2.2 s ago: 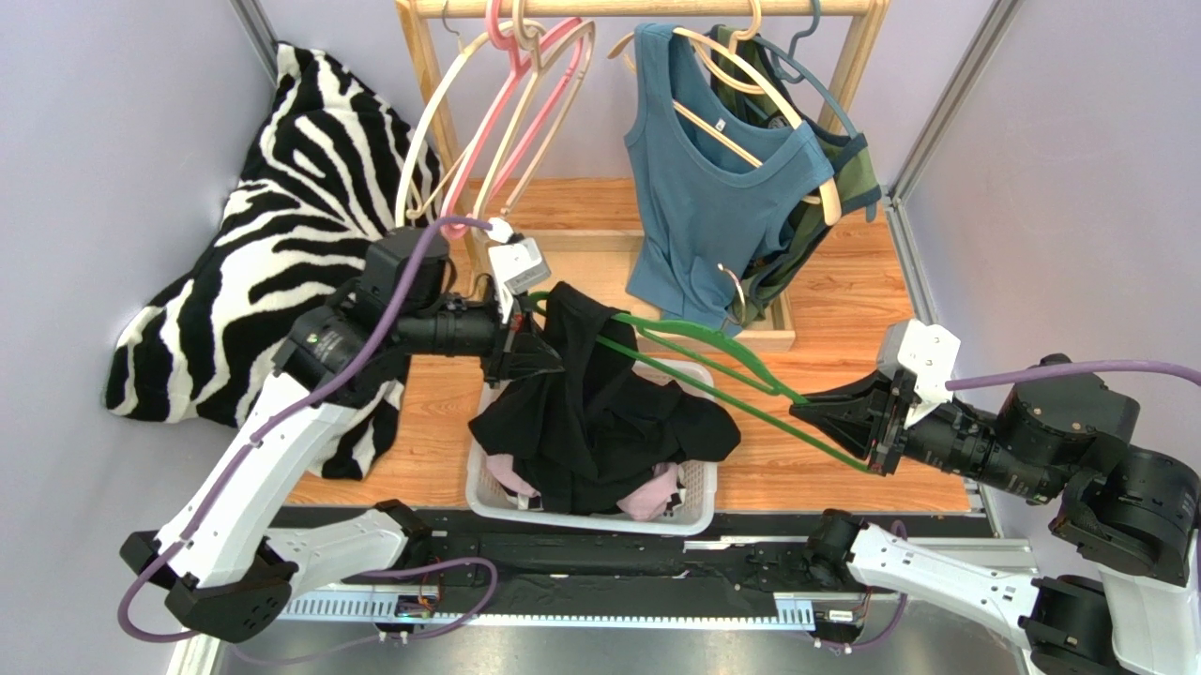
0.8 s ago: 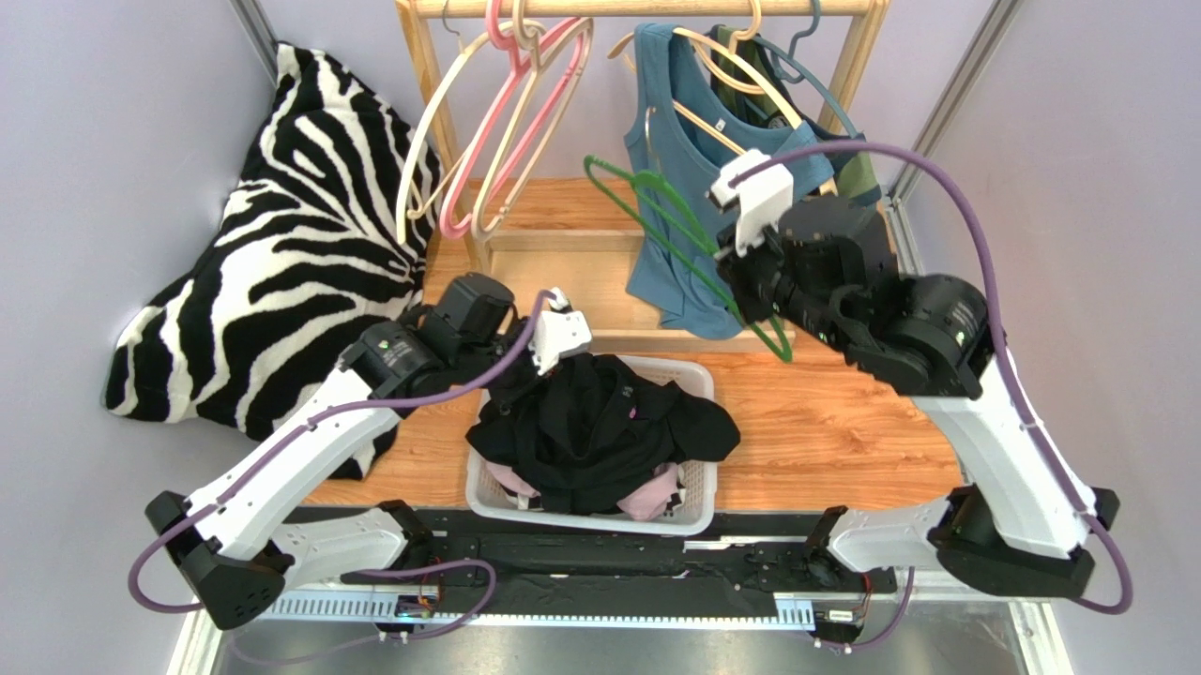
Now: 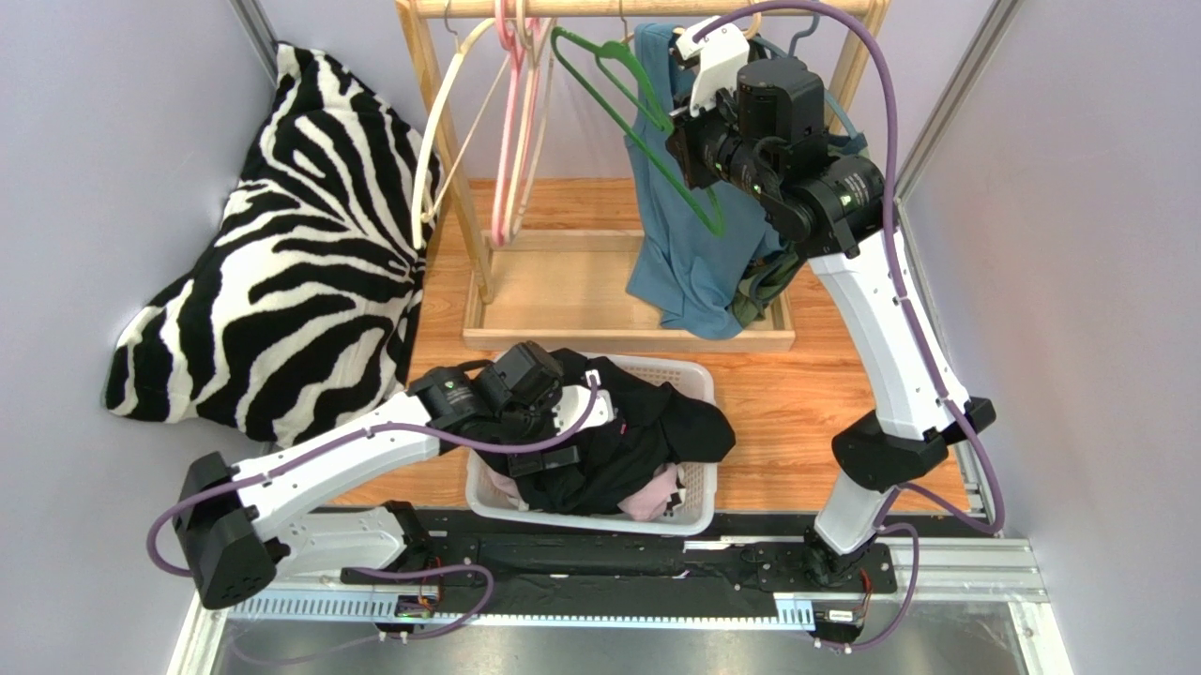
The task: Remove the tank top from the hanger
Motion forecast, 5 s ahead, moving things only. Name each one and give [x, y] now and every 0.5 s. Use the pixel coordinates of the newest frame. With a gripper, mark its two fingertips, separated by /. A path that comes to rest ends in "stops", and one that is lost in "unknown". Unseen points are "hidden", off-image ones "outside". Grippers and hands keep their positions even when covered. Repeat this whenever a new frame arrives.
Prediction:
robot's left gripper: [533, 403]/[543, 458] [538, 380]/[547, 440] [530, 349]/[542, 414] [509, 332]/[525, 399] [483, 299]/[504, 363] [449, 255]/[490, 320] [451, 267]/[491, 334] [449, 283]/[489, 351] [450, 293]/[488, 361] stops
robot's right gripper: [675, 142]/[675, 142] [672, 124]/[672, 124] [653, 121]/[653, 121] [659, 127]/[659, 127] [636, 173]/[672, 155] [760, 109]/[824, 92] [752, 134]/[808, 120] [784, 128]/[844, 116] [763, 151]/[801, 143] [746, 172]/[759, 170] [737, 138]/[751, 135]

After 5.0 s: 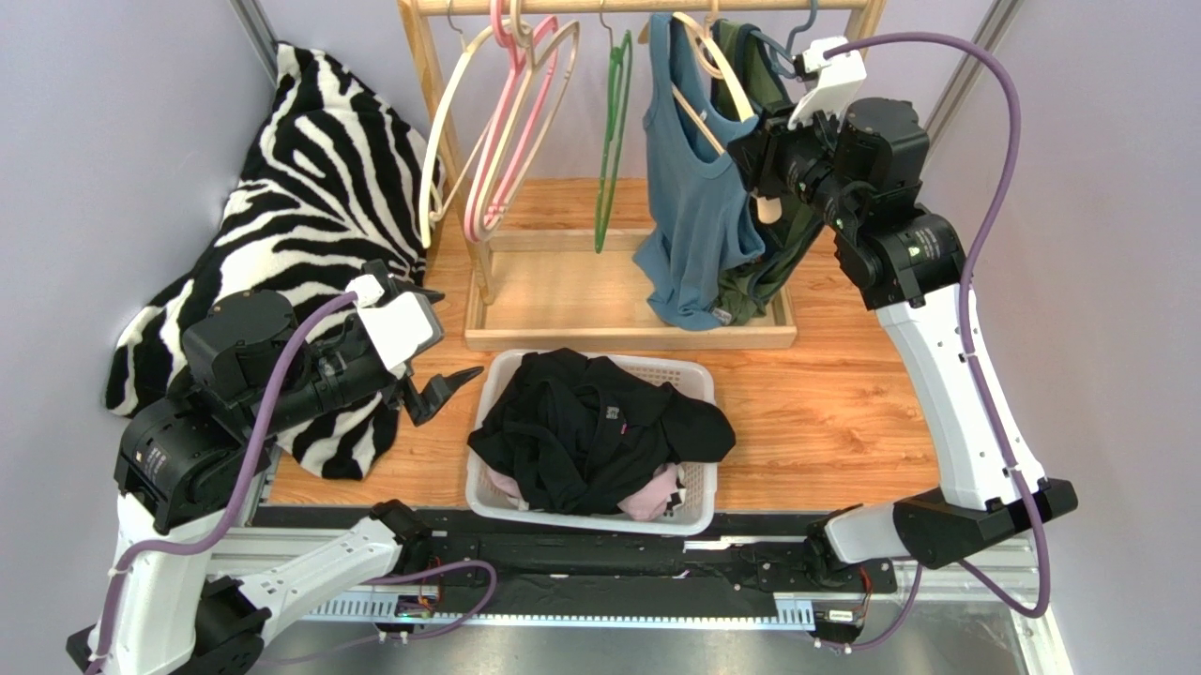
blue tank top: [698, 188] [689, 192] [677, 190] [661, 181] [654, 174] [670, 182] [717, 201] [782, 212] [632, 289] [626, 346] [632, 382]
wide cream hanger: [713, 101] [699, 104] [687, 104] [681, 92] [682, 84] [701, 102] [756, 128] [861, 131] [683, 148] [641, 243] [632, 311]
robot's left gripper: [447, 298]/[484, 366] [445, 298]/[482, 367] [444, 298]/[482, 367] [444, 298]/[482, 367] [440, 301]/[477, 370] [440, 302]/[477, 371] [440, 301]/[478, 370] [446, 298]/[483, 367] [442, 300]/[479, 369] [429, 299]/[467, 375] [415, 286]/[456, 369]
robot's right gripper: [737, 142]/[750, 139] [741, 119]/[757, 115] [695, 150]/[734, 141] [694, 154]/[707, 150] [695, 131]/[708, 127] [729, 151]/[742, 148] [773, 209]/[787, 204] [922, 269]/[937, 256] [789, 241]/[799, 225] [765, 294]/[773, 278] [737, 358]/[742, 343]

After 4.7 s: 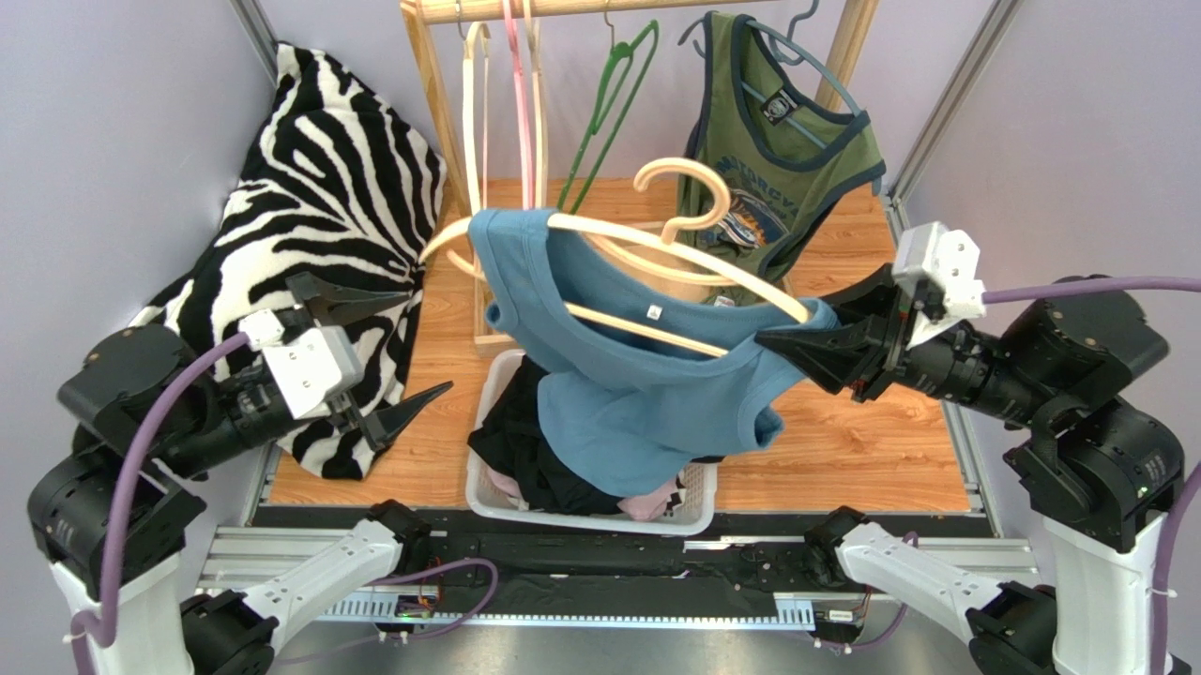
blue tank top: [638, 360] [629, 393] [614, 407] [600, 415] [589, 417] [576, 418] [572, 417] [572, 411] [572, 405] stops
wide cream hanger: [638, 277] [629, 329] [609, 351] [584, 363] [563, 369] [538, 375] [529, 377] [529, 364] [529, 350] stops
robot's left gripper: [413, 298]/[454, 379] [437, 284]/[473, 362] [477, 306]/[496, 386] [506, 352]/[509, 393] [508, 366]/[509, 389] [509, 365]/[510, 385] [510, 373]/[510, 382] [500, 356]/[501, 365] [495, 345]/[498, 353] stops
robot's right gripper: [755, 327]/[761, 312] [735, 366]/[739, 350] [725, 376]/[728, 360] [674, 380]/[675, 364] [668, 371]/[669, 354] [648, 377]/[649, 361] [629, 377]/[630, 361] [678, 369]/[708, 295] [658, 396]/[684, 351] [643, 359]/[658, 340] [624, 347]/[625, 346]

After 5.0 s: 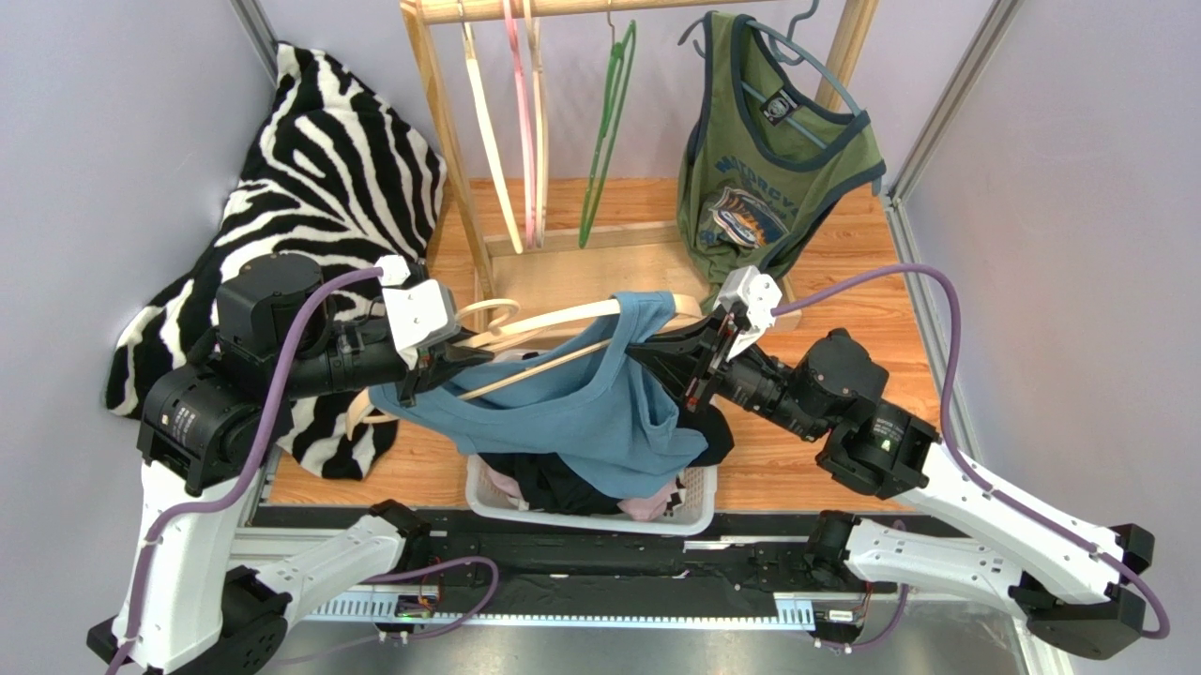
blue tank top: [570, 401] [577, 390] [581, 383] [568, 406] [563, 430] [567, 437] [567, 437] [568, 435] [571, 425] [575, 414] [578, 403]
wide cream hanger: [524, 345] [511, 351] [503, 354] [525, 349] [553, 365] [563, 376] [563, 373] [566, 370] [589, 357] [603, 343] [612, 326]
robot's left gripper: [491, 344]/[494, 353] [485, 345]/[487, 353] [464, 353]/[467, 362] [480, 340]/[482, 349] [525, 362]/[525, 371] [543, 368]/[542, 376] [551, 363]/[550, 371] [558, 357]/[556, 366] [566, 303]/[568, 371] [467, 227]/[506, 302] [483, 295]/[516, 359]
robot's right gripper: [626, 349]/[628, 346] [626, 308]/[626, 308] [715, 261]/[715, 261] [741, 326]/[744, 324] [748, 355]/[800, 287] [666, 390]/[686, 311] [652, 397]/[663, 330] [630, 382]/[633, 359] [645, 381]/[646, 372] [656, 369]/[658, 360] [665, 360]/[668, 351]

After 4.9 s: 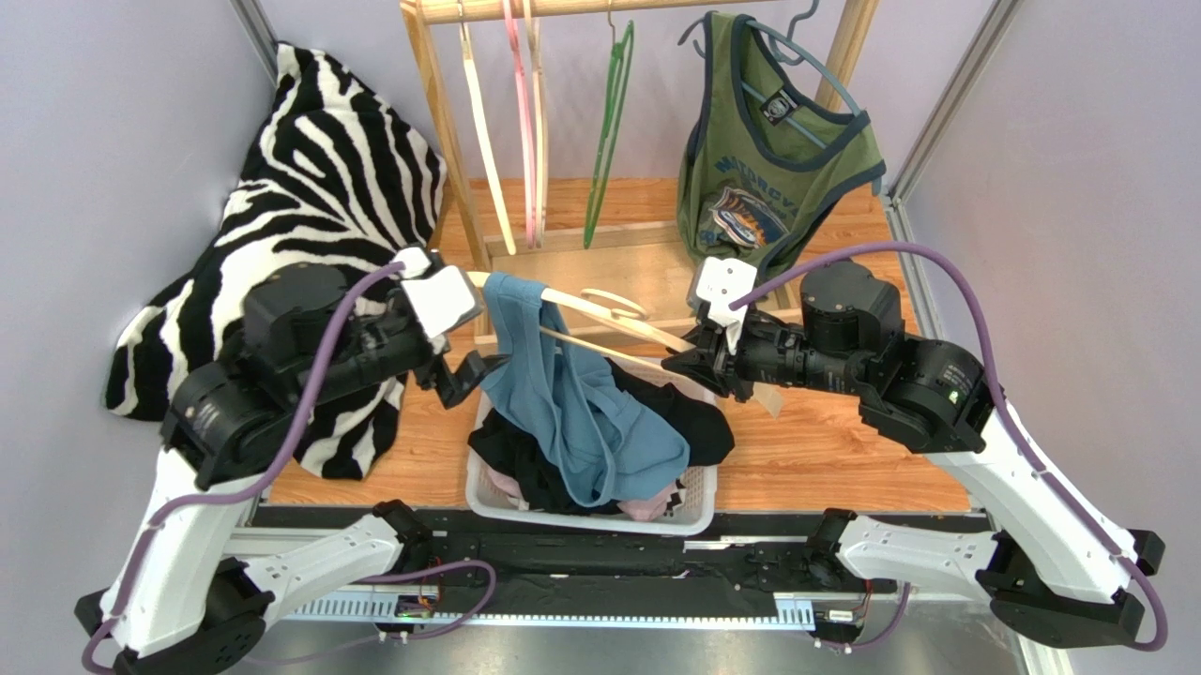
blue tank top: [578, 403] [578, 401] [578, 401] [578, 394] [583, 408] [595, 428] [604, 444] [611, 432] [601, 424] stops
wide cream hanger: [612, 326] [612, 324] [615, 328] [662, 354] [792, 324] [779, 291] [759, 237] [721, 164] [717, 125] [710, 114] [699, 104]
robot's left gripper: [476, 290]/[511, 355] [504, 306]/[519, 334] [506, 310]/[506, 310] [490, 271]/[490, 271] [541, 308]/[541, 308] [587, 352]/[587, 352] [587, 413]/[587, 446] [562, 439]/[557, 495] [564, 438]/[563, 493] [553, 423]/[557, 480] [531, 382]/[534, 447]
robot's right gripper: [665, 361]/[667, 353] [664, 362]/[667, 353] [667, 366]/[670, 357] [751, 406]/[754, 397] [867, 404]/[872, 395] [815, 340]/[822, 335] [776, 269]/[785, 267] [731, 192]/[739, 191] [729, 150]/[737, 149] [712, 123]/[720, 121] [702, 104]/[710, 103]

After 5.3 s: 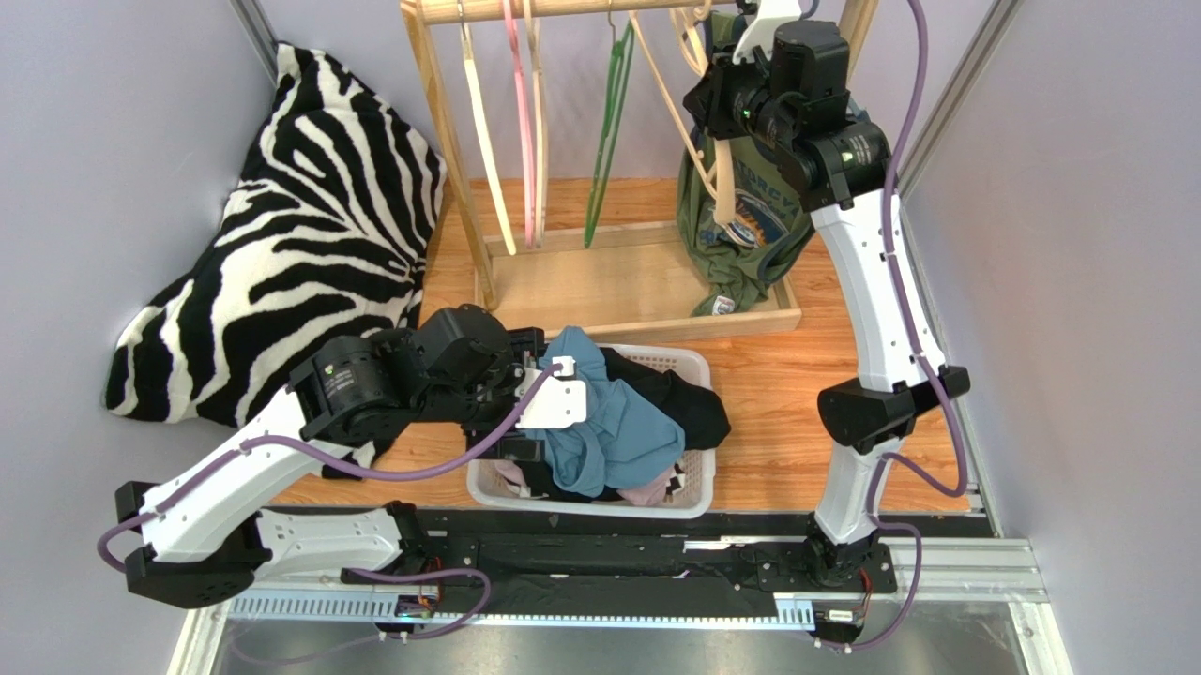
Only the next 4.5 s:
wide cream hanger: [691, 97] [672, 97] [650, 97] [693, 107] [673, 107] [675, 112] [673, 108] [664, 108] stops
robot's left gripper: [521, 364]/[522, 433] [521, 350]/[524, 421] [524, 341]/[529, 412] [522, 333]/[529, 404] [520, 330]/[528, 401] [519, 329]/[528, 400] [517, 328]/[527, 398] stops
robot's right gripper: [691, 99]/[699, 98] [671, 111]/[678, 110] [645, 114]/[657, 111] [702, 112]/[760, 101] [795, 70]/[864, 69] [823, 104]/[878, 110] [811, 91]/[835, 92] [771, 93]/[795, 92] [773, 103]/[779, 103] [779, 88]/[785, 87]

